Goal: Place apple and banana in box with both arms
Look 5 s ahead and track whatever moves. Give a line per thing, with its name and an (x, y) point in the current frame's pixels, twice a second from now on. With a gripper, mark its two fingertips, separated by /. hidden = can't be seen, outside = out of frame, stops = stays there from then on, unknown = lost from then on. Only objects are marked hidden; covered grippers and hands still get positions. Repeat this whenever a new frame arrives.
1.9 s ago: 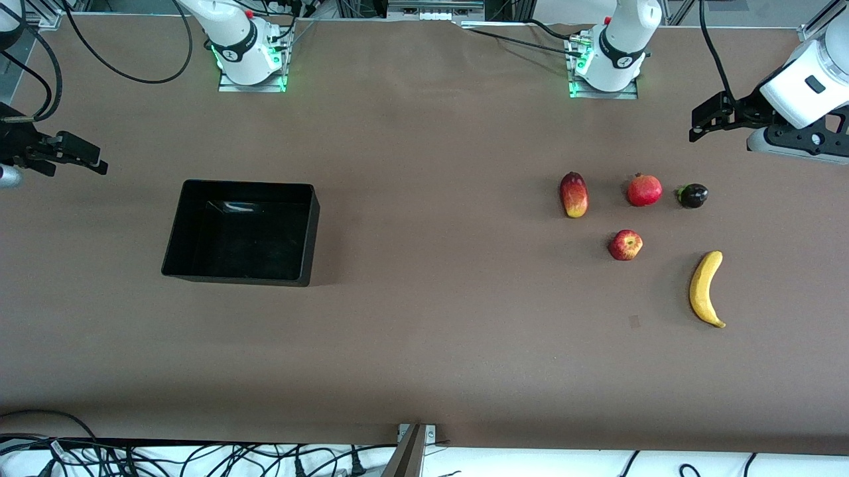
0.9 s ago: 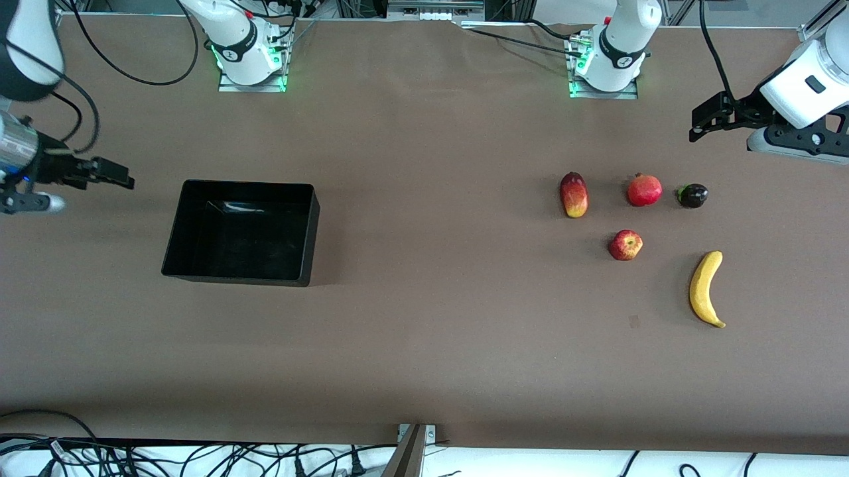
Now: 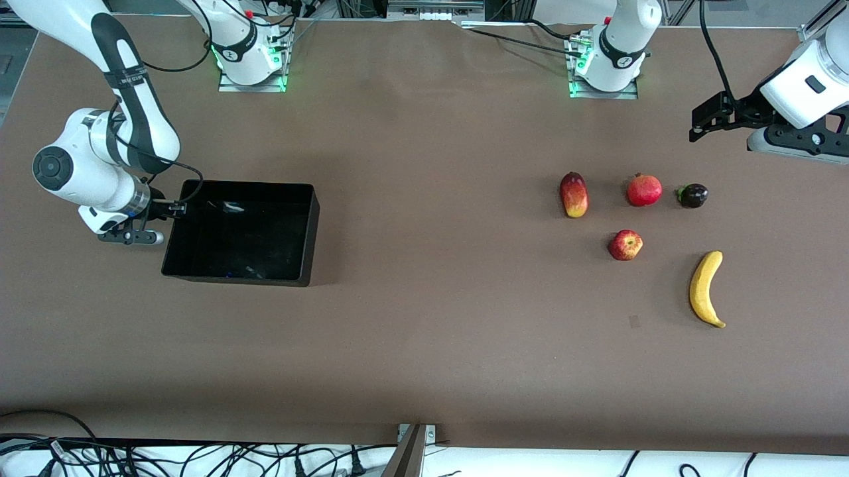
black box: (241, 233) (241, 233) (294, 234) (415, 227) (440, 228) (465, 229) (476, 229) stops
robot's left gripper: (691, 138)/(744, 147) (691, 138)/(744, 147) (692, 138)/(744, 147) (692, 138)/(744, 147) (691, 139)/(744, 147) (685, 145)/(737, 154) (680, 171)/(731, 178) (661, 206)/(707, 213) (630, 233)/(669, 241) (620, 231)/(655, 239) (606, 231)/(640, 241)
robot's right gripper: (166, 216)/(196, 218) (184, 217)/(187, 217) (223, 222)/(225, 222) (362, 199)/(364, 199) (411, 206)/(412, 206) (390, 206)/(415, 209) (266, 209)/(310, 216) (131, 202)/(182, 203) (55, 185)/(107, 183) (66, 186)/(115, 182) (55, 174)/(106, 170)

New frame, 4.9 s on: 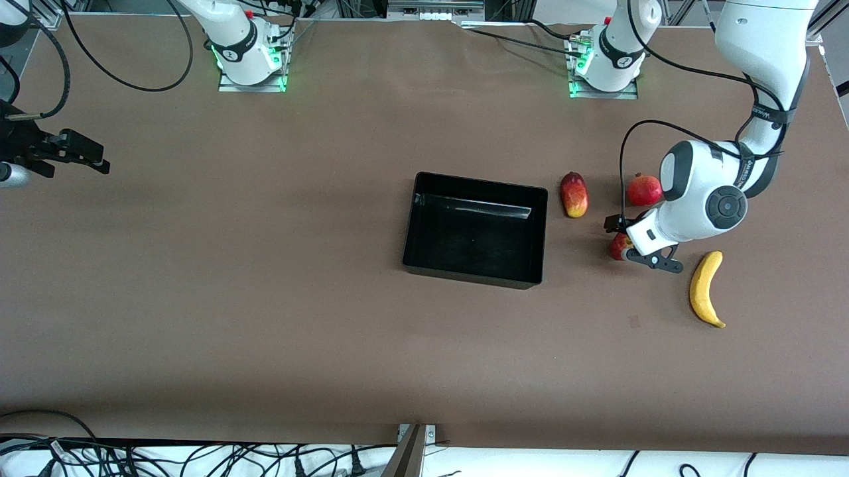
red apple: (626, 245) (623, 246) (621, 247) (626, 249) (594, 241) (557, 232) hidden hidden hidden hidden (442, 215)
robot's left gripper: (608, 230)/(642, 239) (604, 235)/(636, 245) (603, 239)/(633, 249) (609, 244)/(634, 253) (592, 236)/(619, 246) (527, 218)/(556, 224) (457, 210)/(486, 211) (430, 213)/(456, 213) (427, 213)/(453, 212) (427, 217)/(459, 214) (444, 223)/(479, 217)

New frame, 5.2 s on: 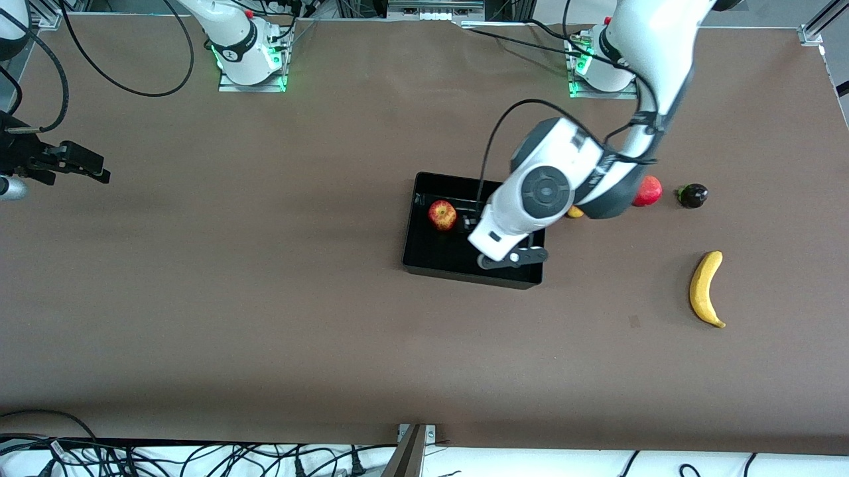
yellow banana: (704, 288) (704, 288) (704, 288) (704, 288) (704, 288) (704, 288) (704, 288) (689, 284) (658, 277) (583, 254) (513, 235)
robot's left gripper: (467, 227)/(505, 222) (547, 219)/(591, 216) (642, 191)/(689, 194) (658, 209)/(703, 214) (689, 246)/(728, 257) (682, 265)/(716, 280) (684, 270)/(717, 286) (694, 278)/(706, 285) (676, 266)/(688, 275) (576, 232)/(588, 241) (500, 215)/(510, 222)

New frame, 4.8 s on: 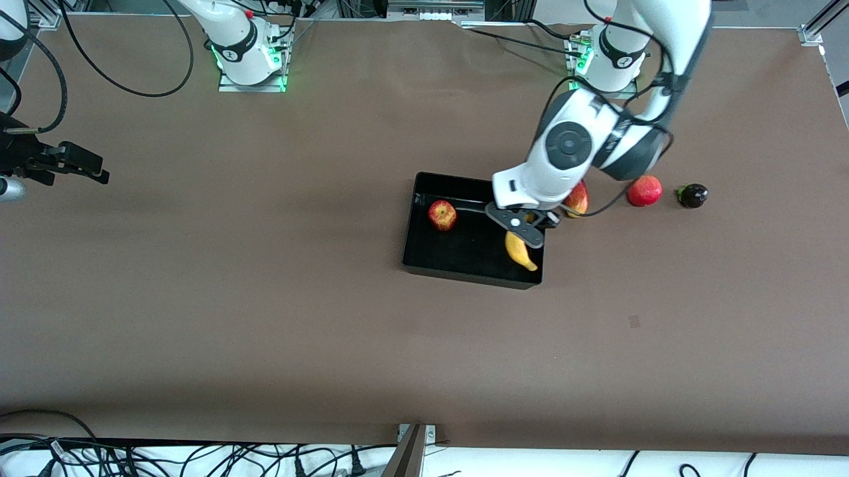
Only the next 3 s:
yellow banana: (520, 235) (501, 235) stops
robot's left gripper: (518, 215)/(529, 222) (493, 218)/(504, 225) (492, 220)/(501, 228) (491, 221)/(501, 231) (486, 220)/(512, 243) (572, 196)/(613, 217) (661, 151)/(711, 160)

